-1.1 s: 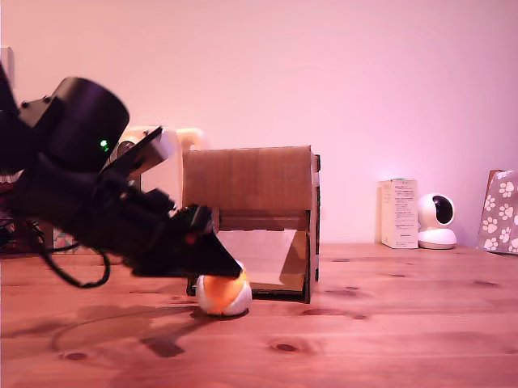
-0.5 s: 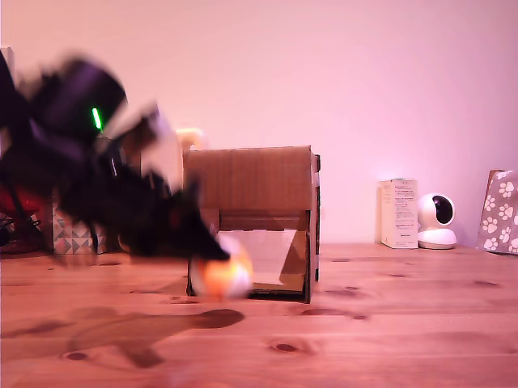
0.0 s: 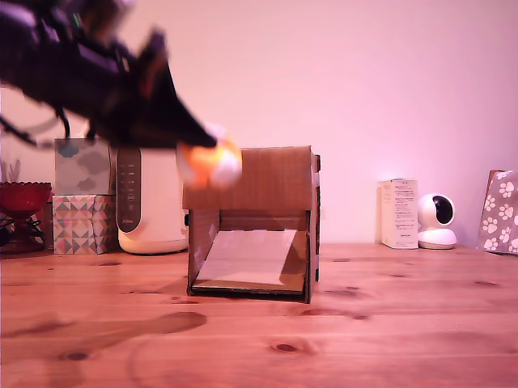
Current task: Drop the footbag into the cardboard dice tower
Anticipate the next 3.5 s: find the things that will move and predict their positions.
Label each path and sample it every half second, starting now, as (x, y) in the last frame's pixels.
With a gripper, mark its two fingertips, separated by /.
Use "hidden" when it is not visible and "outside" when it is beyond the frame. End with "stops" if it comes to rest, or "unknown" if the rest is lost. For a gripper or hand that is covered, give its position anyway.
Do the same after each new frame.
orange and white footbag: (210, 159) (219, 87) (236, 61) (258, 103) (261, 121) (258, 256) (257, 289) (257, 289)
gripper: (213, 147)/(217, 144) (219, 72)/(223, 69) (242, 18)/(246, 15) (268, 103)/(272, 101) (263, 100)/(269, 98) (242, 124)/(273, 113) (233, 66)/(235, 65) (182, 94)/(183, 94)

